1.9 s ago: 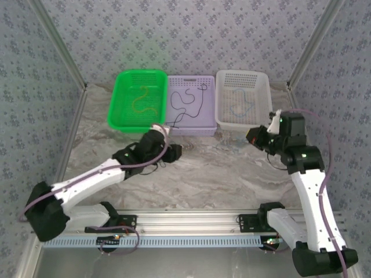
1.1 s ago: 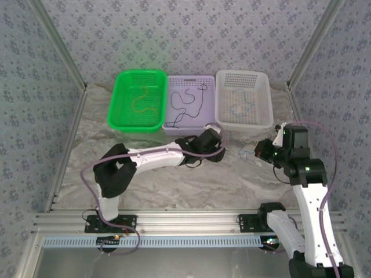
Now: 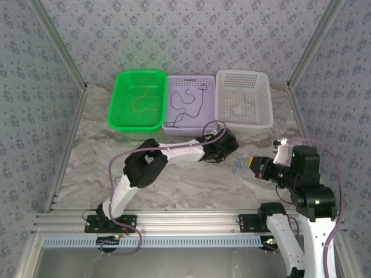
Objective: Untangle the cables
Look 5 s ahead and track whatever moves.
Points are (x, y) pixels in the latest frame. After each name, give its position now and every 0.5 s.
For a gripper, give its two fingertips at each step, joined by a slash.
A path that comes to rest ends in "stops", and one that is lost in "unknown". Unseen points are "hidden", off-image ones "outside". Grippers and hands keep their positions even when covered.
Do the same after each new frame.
blue cable: (240, 163) (239, 165) (242, 164) (238, 145) (234, 135) (245, 113) (244, 106) (243, 104) stops
robot's left gripper: (224, 155)/(234, 146) (234, 154)/(240, 149) (235, 153)/(235, 153) (206, 158)/(206, 158) (198, 149)/(199, 149) (224, 110)/(224, 110) (234, 105)/(234, 105) (230, 109)/(240, 105) (230, 99)/(244, 94) (195, 112)/(207, 108) (129, 158)/(139, 152)
robot's right gripper: (249, 160)/(249, 161) (248, 162)/(249, 162) (251, 162)/(251, 163) (271, 128)/(271, 128) (268, 98)/(268, 99) (263, 77)/(263, 77) (255, 73)/(256, 74) (250, 75)/(257, 78) (258, 74)/(265, 78) (243, 101)/(250, 104) (182, 150)/(189, 149)

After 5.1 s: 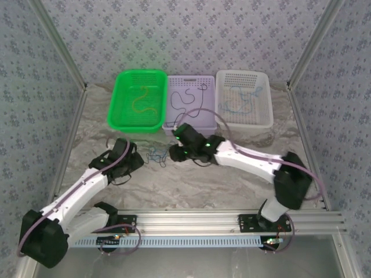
blue cable: (161, 154) (161, 154) (161, 154) (165, 147) (170, 139) (194, 126) (207, 118) (223, 116) (240, 108) (244, 113) (235, 128)
black cable: (151, 162) (151, 162) (151, 162) (153, 156) (154, 150) (157, 149) (159, 148) (163, 148) (163, 147) (164, 149) (166, 154)
robot's left gripper: (128, 166)/(138, 160) (134, 167)/(142, 162) (138, 166)/(146, 161) (141, 162)/(148, 158) (144, 155)/(144, 155) (145, 153)/(145, 153) (145, 153)/(146, 152) (146, 152)/(146, 152) (147, 151)/(147, 151) (148, 149)/(148, 149) (147, 147)/(153, 144)
robot's right gripper: (173, 152)/(180, 150) (162, 156)/(168, 153) (162, 153)/(166, 150) (165, 152)/(166, 152) (182, 123)/(183, 123) (229, 94)/(229, 94) (255, 81)/(256, 81) (281, 79)/(281, 79) (330, 69)/(331, 69) (313, 66)/(314, 66) (263, 93)/(263, 93)

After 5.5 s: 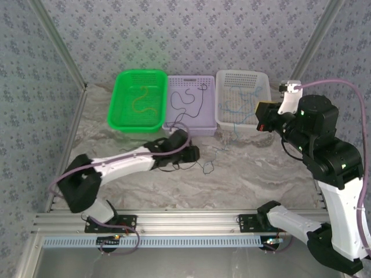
blue cable: (227, 145) (227, 144) (235, 126) (273, 118) (243, 122) (241, 120) (248, 101) (250, 96) (247, 103) (246, 106) (246, 107)
black cable: (168, 159) (169, 159) (154, 157) (154, 158) (158, 160) stops
robot's left gripper: (185, 155)/(196, 153) (193, 159)/(196, 158) (161, 161)/(162, 161) (160, 157)/(169, 155) (170, 138)/(184, 136) (169, 144)/(181, 143) (163, 146)/(175, 146) (158, 151)/(170, 151) (156, 153)/(169, 153) (138, 155)/(150, 151) (115, 167)/(121, 156)
robot's right gripper: (259, 104)/(259, 104) (263, 105)/(263, 105) (298, 84)/(299, 84) (289, 75)/(289, 75) (273, 86)/(274, 86) (260, 79)/(260, 79) (280, 40)/(280, 40) (274, 42)/(274, 43) (257, 73)/(258, 73) (248, 80)/(255, 83) (187, 130)/(197, 127)

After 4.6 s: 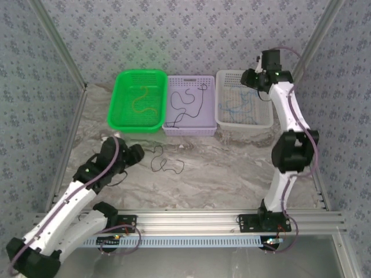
black cable: (158, 160) (158, 160) (158, 160) (157, 159) (157, 159) (157, 158) (172, 144) (189, 128) (199, 122) (202, 117) (198, 101)
robot's left gripper: (129, 155)/(140, 150) (116, 166)/(120, 155) (119, 158)/(120, 151) (120, 149)/(120, 149) (115, 143)/(115, 142) (115, 144)/(115, 144) (108, 143)/(108, 142) (112, 165)/(112, 165) (114, 165)/(114, 165) (148, 139)/(148, 138) (167, 103)/(167, 102)
robot's right gripper: (244, 79)/(252, 82) (183, 144)/(192, 141) (179, 154)/(188, 150) (179, 160)/(188, 156) (179, 159)/(185, 157) (180, 163)/(184, 161) (214, 141)/(215, 141) (274, 65)/(274, 66) (287, 58)/(287, 59) (247, 42)/(247, 42) (227, 27)/(228, 27)

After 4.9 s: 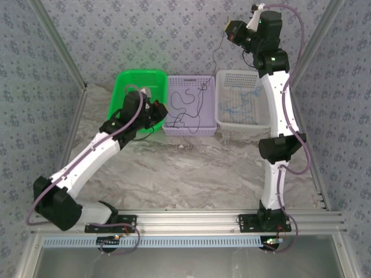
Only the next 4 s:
black cable: (199, 100) (192, 105) (189, 110) stops
robot's left gripper: (165, 109)/(166, 109) (171, 102)/(171, 102) (178, 116)/(178, 116) (169, 115)/(181, 110) (133, 129)/(147, 121) (101, 156)/(117, 142) (96, 153)/(117, 147) (102, 140)/(122, 136) (100, 135)/(119, 131)
robot's right gripper: (228, 26)/(228, 26) (217, 45)/(217, 45) (199, 76)/(199, 76) (196, 79)/(201, 82) (212, 84)/(222, 85) (239, 127)/(263, 129) (261, 144)/(283, 150) (257, 137)/(277, 142) (251, 133)/(271, 136)

